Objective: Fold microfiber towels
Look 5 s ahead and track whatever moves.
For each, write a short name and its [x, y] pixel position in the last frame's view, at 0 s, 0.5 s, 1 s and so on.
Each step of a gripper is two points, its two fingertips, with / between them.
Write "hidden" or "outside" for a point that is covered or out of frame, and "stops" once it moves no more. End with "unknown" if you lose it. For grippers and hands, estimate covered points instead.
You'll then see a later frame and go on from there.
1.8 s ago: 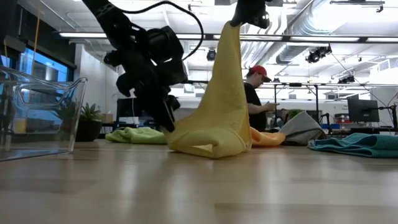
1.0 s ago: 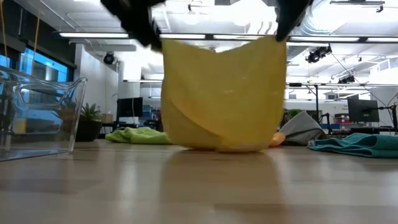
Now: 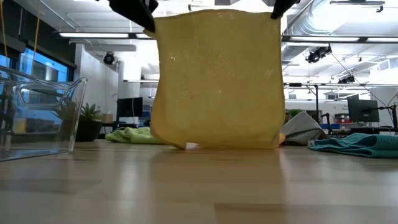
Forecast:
yellow microfiber towel: [218, 82] [220, 85] [221, 93] [232, 93] [240, 103] [240, 111] [224, 87] [227, 85] [229, 56] [228, 52] [234, 46]
clear plastic bin: [37, 113] [37, 113] [37, 113] [41, 114] [44, 113] stops
robot's left gripper: [157, 33]/[157, 33] [150, 34]/[150, 34] [101, 61]/[101, 61] [50, 68]/[50, 68] [78, 55]/[78, 55] [138, 75]/[138, 75] [166, 7]/[166, 7] [159, 28]/[159, 27] [170, 1]/[170, 1] [170, 3]/[170, 3] outside
robot's right gripper: [274, 20]/[274, 20] [288, 20]/[288, 20] [322, 34]/[322, 34] outside [367, 37]/[367, 37] [324, 69]/[324, 69] [292, 25]/[292, 25] [287, 20]/[287, 20] outside [283, 7]/[283, 7] outside

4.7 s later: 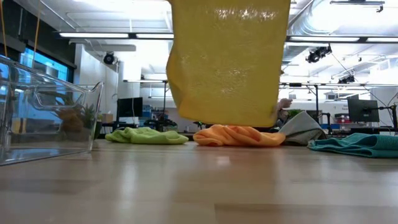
yellow microfiber towel: [228, 55] [238, 40] [258, 111] [253, 122] [259, 132] [267, 141] [273, 147] [270, 148] [266, 149] [255, 152] [232, 159]
robot's left gripper: outside outside [160, 47]/[160, 47] [178, 72]/[178, 72] [177, 75]/[178, 75] [174, 74]/[177, 74] [180, 63]/[177, 57] [187, 117]/[187, 117] [167, 154]/[167, 154] [111, 164]/[111, 164] [75, 170]/[75, 170]
robot's right gripper: outside outside [335, 38]/[335, 38] [321, 87]/[321, 87] [312, 89]/[312, 89] [311, 90]/[313, 90] [308, 70]/[311, 78] [322, 42]/[324, 56] [313, 39]/[317, 54] [313, 44]/[318, 60] [313, 53]/[315, 66]

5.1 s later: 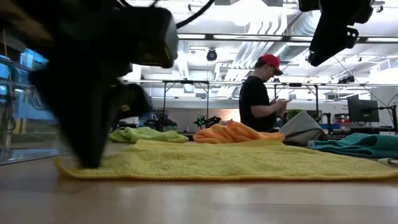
yellow microfiber towel: [227, 161] [227, 161] [227, 161] [227, 160] [227, 159] [227, 159] [227, 158] [227, 158] [227, 158] [228, 156] [230, 141]
robot's left gripper: [93, 165]/[93, 165] [160, 78]/[160, 78] [154, 117]/[157, 114] [143, 145]/[150, 141] [138, 148]/[145, 143] [143, 137]/[143, 137] [146, 137]/[146, 137] [148, 137]/[148, 137] [149, 137]/[149, 137] [149, 137]/[149, 137] [159, 120]/[159, 120]
robot's right gripper: [311, 53]/[313, 66] [295, 52]/[298, 64] [281, 68]/[289, 77] [278, 68]/[287, 78] [277, 69]/[286, 77] [287, 94]/[299, 102] [278, 143]/[287, 148] [272, 140]/[277, 143] [273, 141]/[276, 142] [283, 141]/[283, 141] [278, 104]/[278, 104]

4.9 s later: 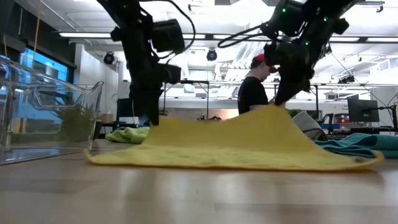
yellow microfiber towel: [231, 143] [225, 131] [224, 126] [224, 123] [225, 126] [227, 131] [229, 136] [228, 140] [226, 145] stops
robot's left gripper: [156, 125]/[156, 125] [167, 99]/[167, 99] [167, 80]/[167, 80] [158, 87]/[158, 87] [151, 95]/[151, 95] [153, 94]/[152, 94] [144, 99]/[139, 99] [156, 93]/[150, 91] [193, 72]/[193, 64] [185, 43]/[186, 33] [161, 20]/[160, 6]
robot's right gripper: [277, 106]/[277, 106] [273, 94]/[273, 94] [275, 81]/[275, 81] [292, 75]/[292, 75] [304, 104]/[304, 104] [302, 109]/[302, 109] [295, 107]/[295, 107] [304, 93]/[304, 98] [302, 84]/[309, 95] [288, 83]/[305, 96] [283, 116]/[307, 126]

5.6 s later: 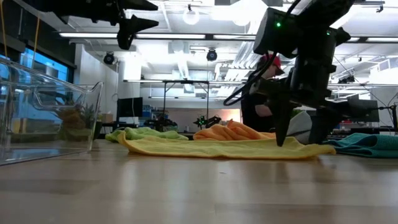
yellow microfiber towel: [225, 147] [243, 145] [261, 143] [257, 141] [239, 139] [229, 140] [225, 142] [222, 143] [225, 143] [230, 143] [243, 142]
robot's right gripper: [281, 151]/[308, 157] [295, 160]/[299, 160] [307, 138]/[307, 138] [265, 114]/[265, 114] [224, 112]/[224, 112] [203, 121]/[203, 121] [192, 115]/[197, 119] [228, 117]/[248, 126] [240, 138]/[261, 148] [239, 151]/[256, 158] [257, 127]/[257, 128]

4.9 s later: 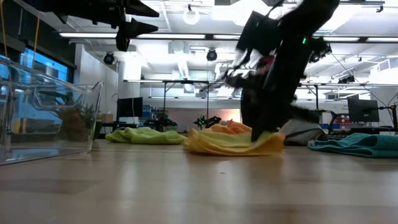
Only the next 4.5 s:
yellow microfiber towel: [234, 142] [278, 139] [322, 136] [357, 134] [355, 135] [353, 138] stops
robot's right gripper: [255, 142]/[255, 142] [300, 87]/[300, 87] [360, 87]/[360, 87] [387, 125]/[387, 125] [373, 124]/[375, 124] [357, 113]/[375, 110] [262, 68]/[273, 75] [235, 77]/[244, 82] [221, 123]/[229, 123] [227, 128]/[234, 127]

